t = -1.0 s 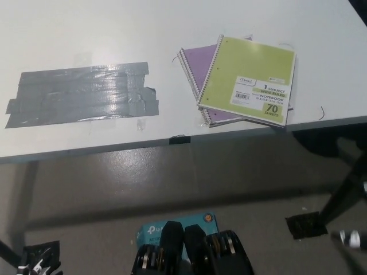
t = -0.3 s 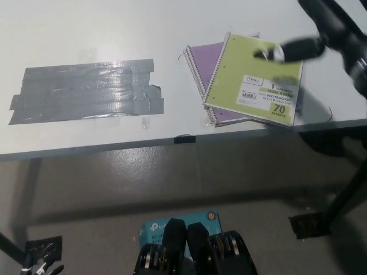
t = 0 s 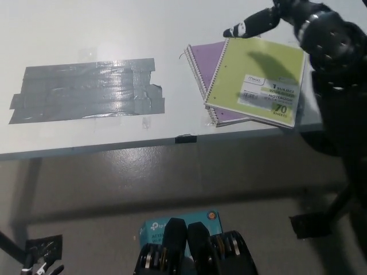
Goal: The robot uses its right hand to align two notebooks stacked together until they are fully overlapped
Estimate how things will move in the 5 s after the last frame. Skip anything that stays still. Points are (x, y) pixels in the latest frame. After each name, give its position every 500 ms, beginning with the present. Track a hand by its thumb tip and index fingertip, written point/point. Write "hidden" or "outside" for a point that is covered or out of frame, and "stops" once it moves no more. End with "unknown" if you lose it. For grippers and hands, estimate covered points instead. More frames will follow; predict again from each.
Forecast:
green spiral notebook: (259, 77) (259, 76) (256, 76) (256, 76) (257, 77) (237, 77) (241, 76) (242, 76) (245, 78) (250, 81) (248, 82)
right robot hand: (223, 34)/(255, 0) (224, 53)/(258, 5) (252, 62)/(295, 20) (251, 81)/(293, 40) (254, 107)/(291, 73) (235, 109)/(264, 78) (256, 105)/(263, 80) (262, 112)/(258, 89) (266, 115)/(260, 92) (274, 119)/(265, 95) (272, 121)/(262, 96)
left robot hand: (30, 254)/(54, 256) (38, 254)/(61, 261) (46, 256)/(70, 262) (55, 254)/(78, 259) (57, 254)/(80, 256) (59, 252)/(83, 251) (60, 252)/(85, 250) (64, 250)/(88, 249) (66, 251)/(90, 250) (67, 253)/(90, 251) (67, 254)/(90, 253)

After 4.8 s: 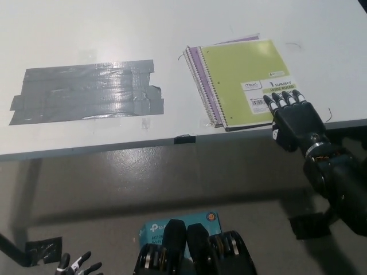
green spiral notebook: (250, 82) (245, 82) (245, 81) (240, 78) (234, 77) (234, 77) (234, 77) (237, 77) (239, 77) (237, 78) (235, 78)
right robot hand: (275, 120)/(265, 96) (268, 121)/(258, 97) (270, 118)/(259, 94) (265, 116)/(254, 92) (260, 116)/(249, 92) (260, 116)/(249, 92) (252, 99)/(246, 57) (248, 89)/(244, 36) outside outside outside
left robot hand: (67, 254)/(90, 253) (67, 254)/(90, 253) (68, 254)/(91, 253) (69, 252)/(92, 250) (71, 252)/(94, 250) (71, 253)/(95, 252) (70, 257)/(93, 256) (67, 262)/(90, 262) (64, 267)/(87, 268) (63, 265)/(86, 267) (61, 257)/(81, 258)

